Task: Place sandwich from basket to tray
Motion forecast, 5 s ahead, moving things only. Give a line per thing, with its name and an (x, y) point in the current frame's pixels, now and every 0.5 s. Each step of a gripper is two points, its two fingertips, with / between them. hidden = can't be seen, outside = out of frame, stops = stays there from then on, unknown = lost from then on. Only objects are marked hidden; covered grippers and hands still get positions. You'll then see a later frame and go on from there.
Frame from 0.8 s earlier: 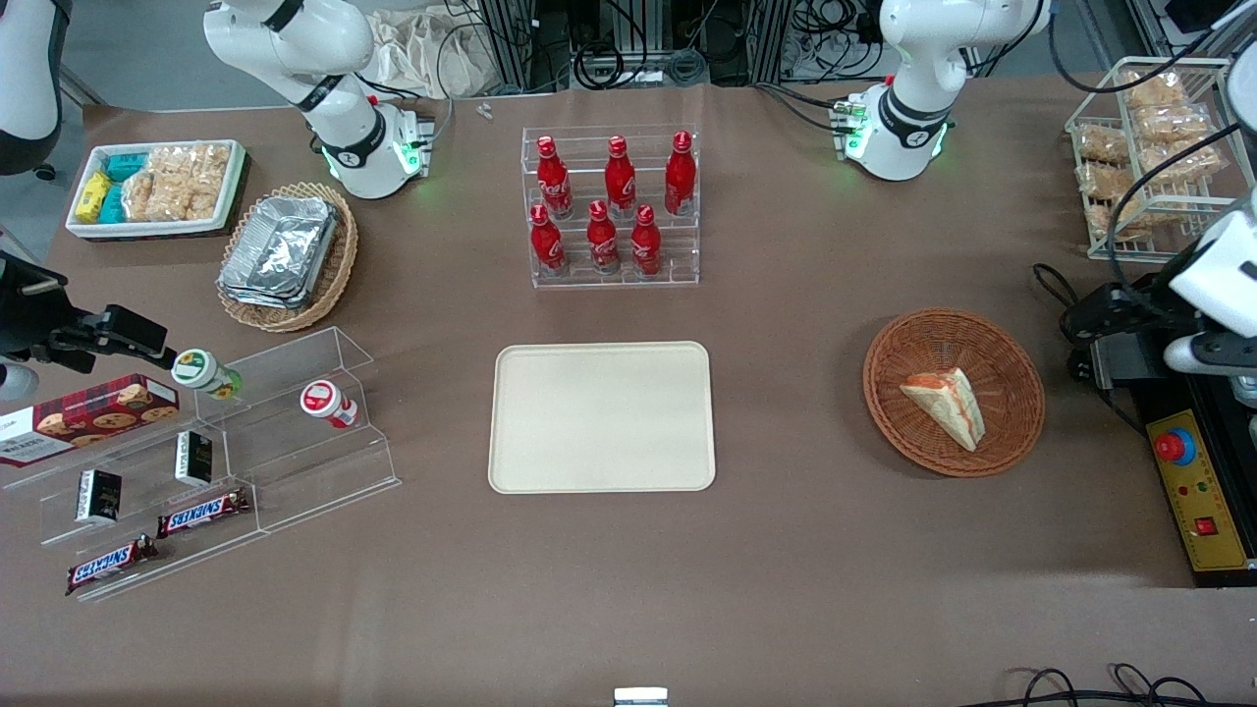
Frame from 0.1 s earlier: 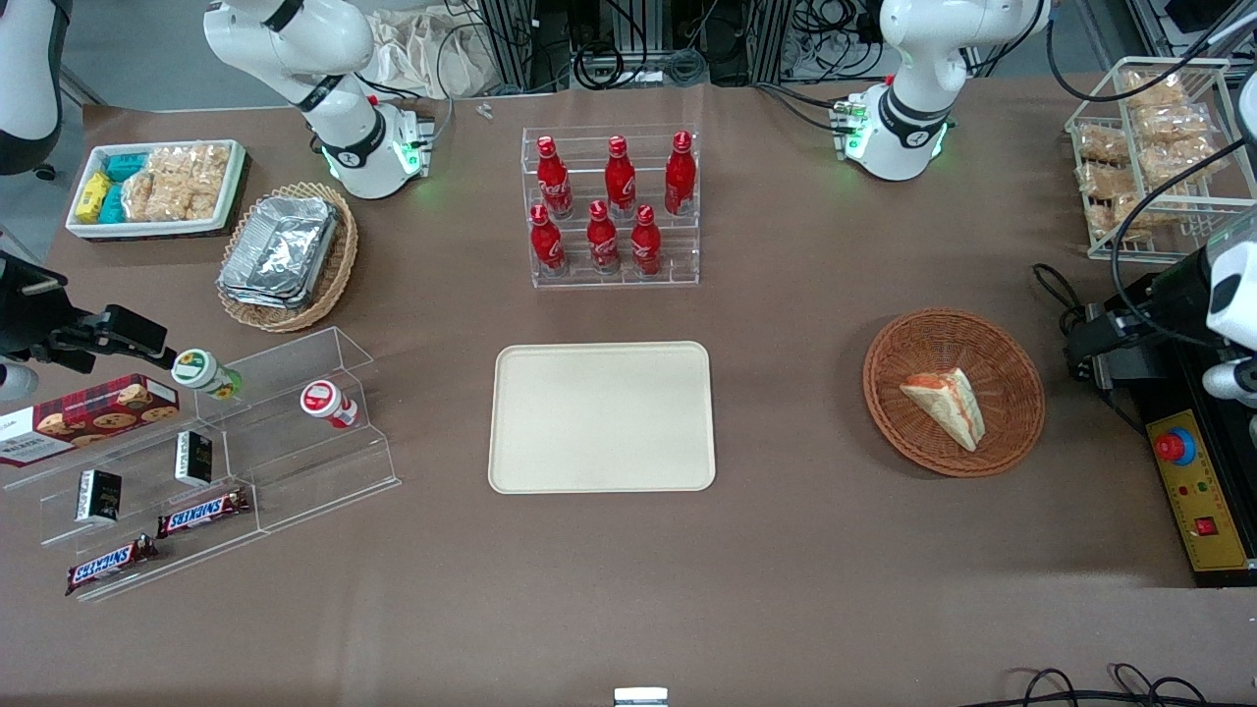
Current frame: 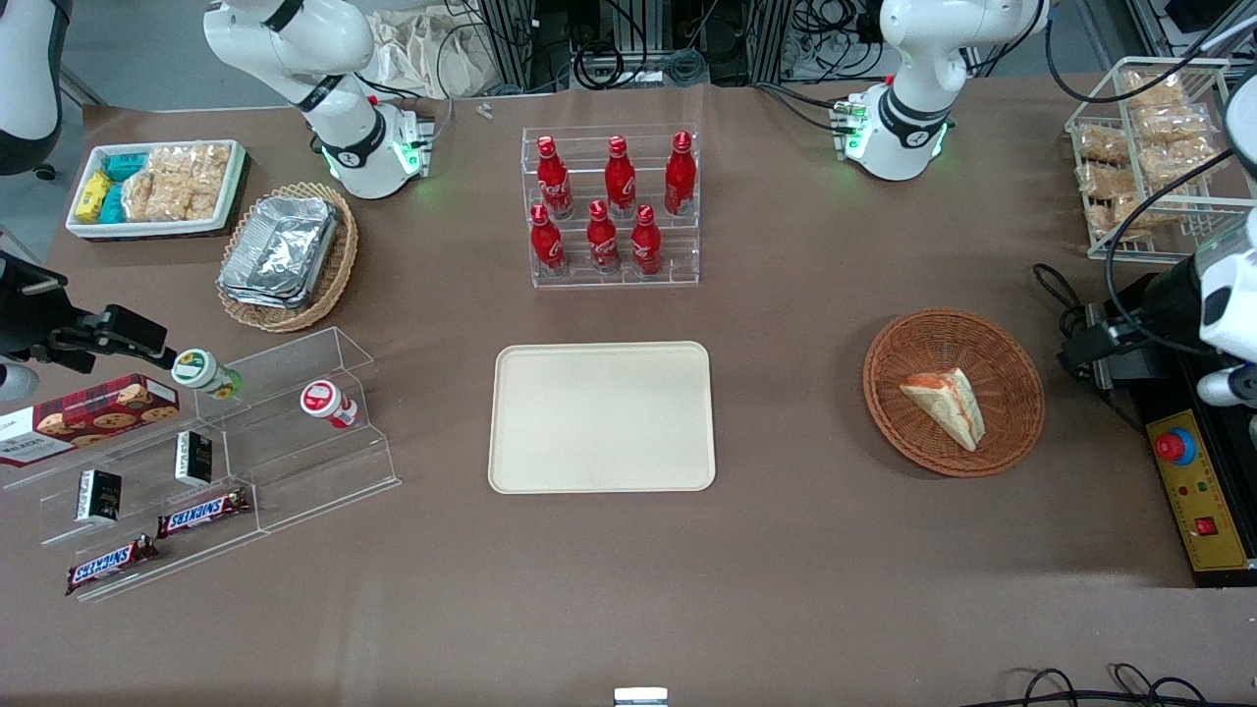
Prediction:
triangular sandwich: (947, 405) (947, 405) (947, 405) (947, 405) (947, 407) (961, 382) (915, 359) (771, 371) (683, 399) (674, 402) (674, 405)
gripper: (1066, 366)/(1131, 344) (1005, 398)/(1046, 359) (963, 414)/(999, 379) (930, 412)/(967, 380) (929, 414)/(950, 395) (969, 400)/(979, 391) (923, 339)/(935, 332) (723, 347)/(736, 345) (669, 380)/(680, 379) (661, 384)/(677, 384) (651, 402)/(705, 401)

